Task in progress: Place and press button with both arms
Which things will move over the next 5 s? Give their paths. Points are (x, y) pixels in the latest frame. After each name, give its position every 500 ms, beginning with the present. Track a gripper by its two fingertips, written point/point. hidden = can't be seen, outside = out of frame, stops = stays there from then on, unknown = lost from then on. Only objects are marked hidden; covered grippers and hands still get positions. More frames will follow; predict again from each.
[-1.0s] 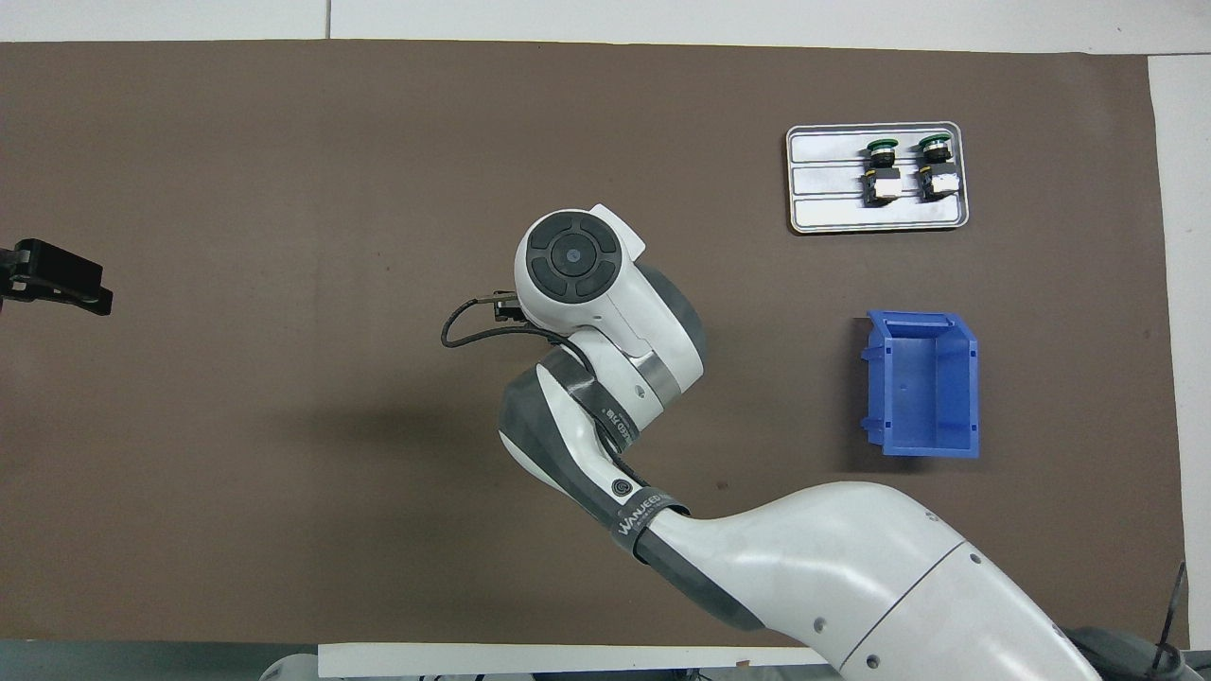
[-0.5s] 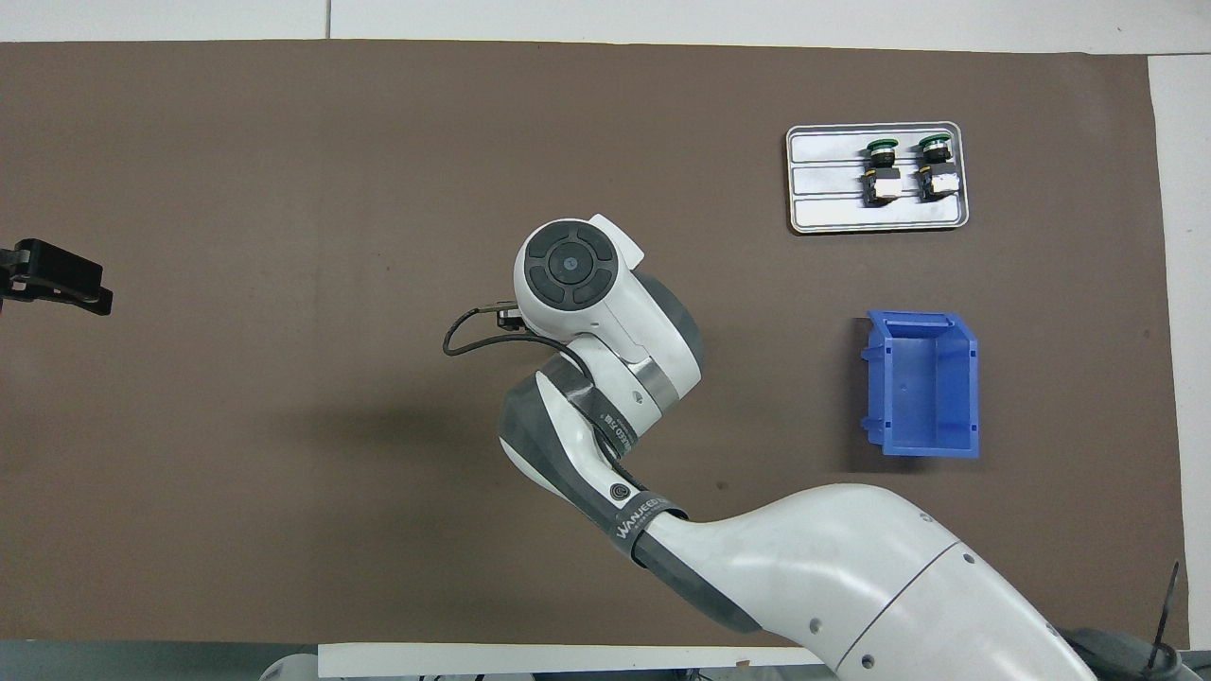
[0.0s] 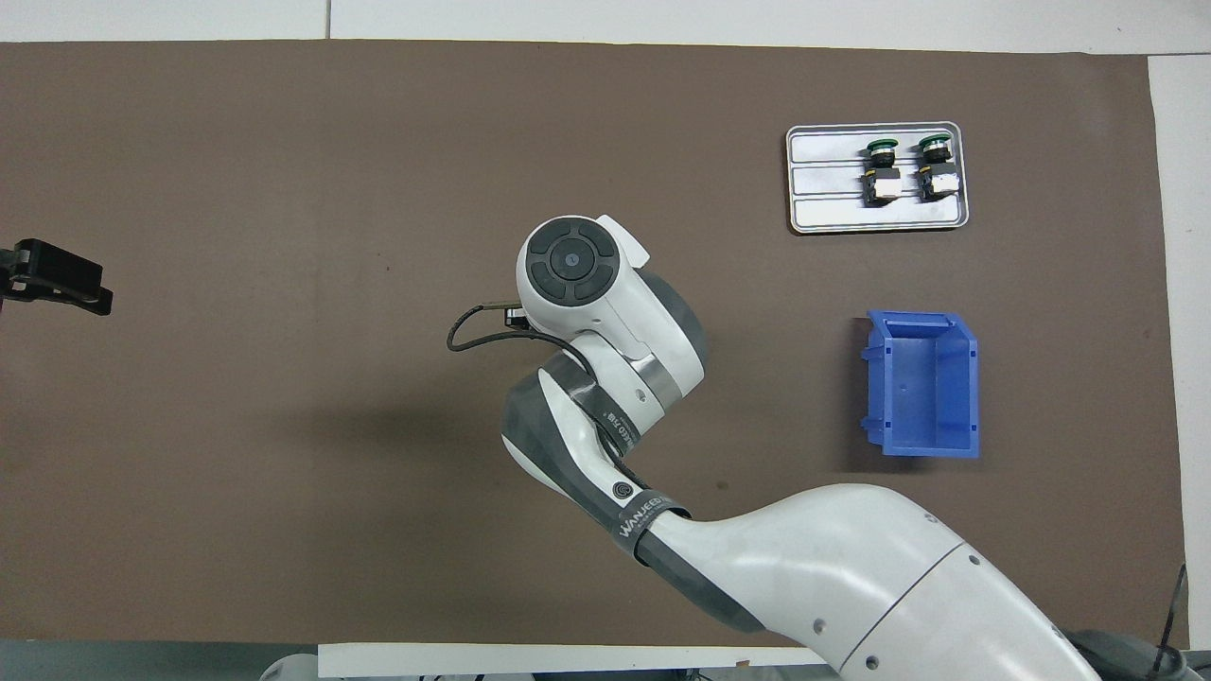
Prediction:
green-capped push button: hidden hidden hidden (910, 286) (966, 322) (970, 345) (946, 360) (933, 375) (926, 382) (920, 394) (914, 409)
robot's right gripper: (576, 325)/(552, 326) (651, 274)/(624, 272) (798, 247)/(769, 238) (925, 291)/(897, 278) (1018, 336)/(988, 324) (975, 345)/(946, 337) (956, 354)/(928, 352) (944, 370)/(917, 369) (938, 375)/(912, 374) (936, 378)/(907, 377) (958, 374)/(893, 374)

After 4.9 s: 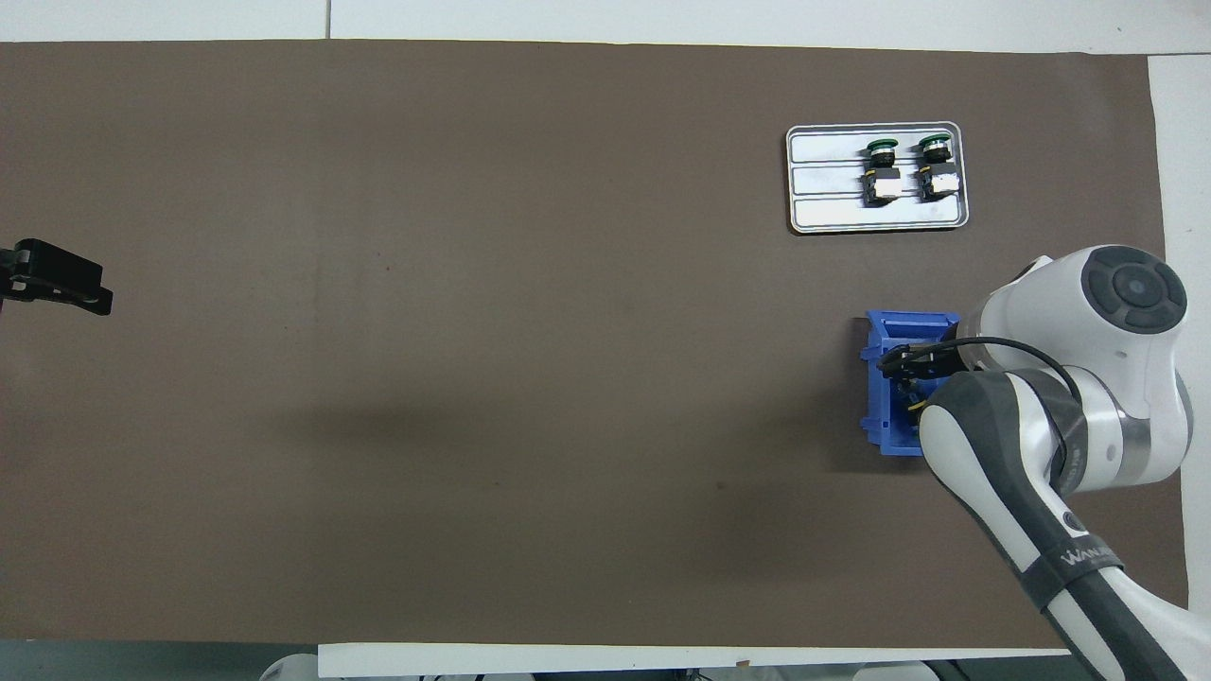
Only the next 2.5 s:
robot's right gripper: (956, 375)/(894, 375) (982, 363)/(906, 363) (1033, 336)/(946, 335) (1093, 313)/(995, 302) (1187, 333)/(1080, 309) outside/(1109, 306)

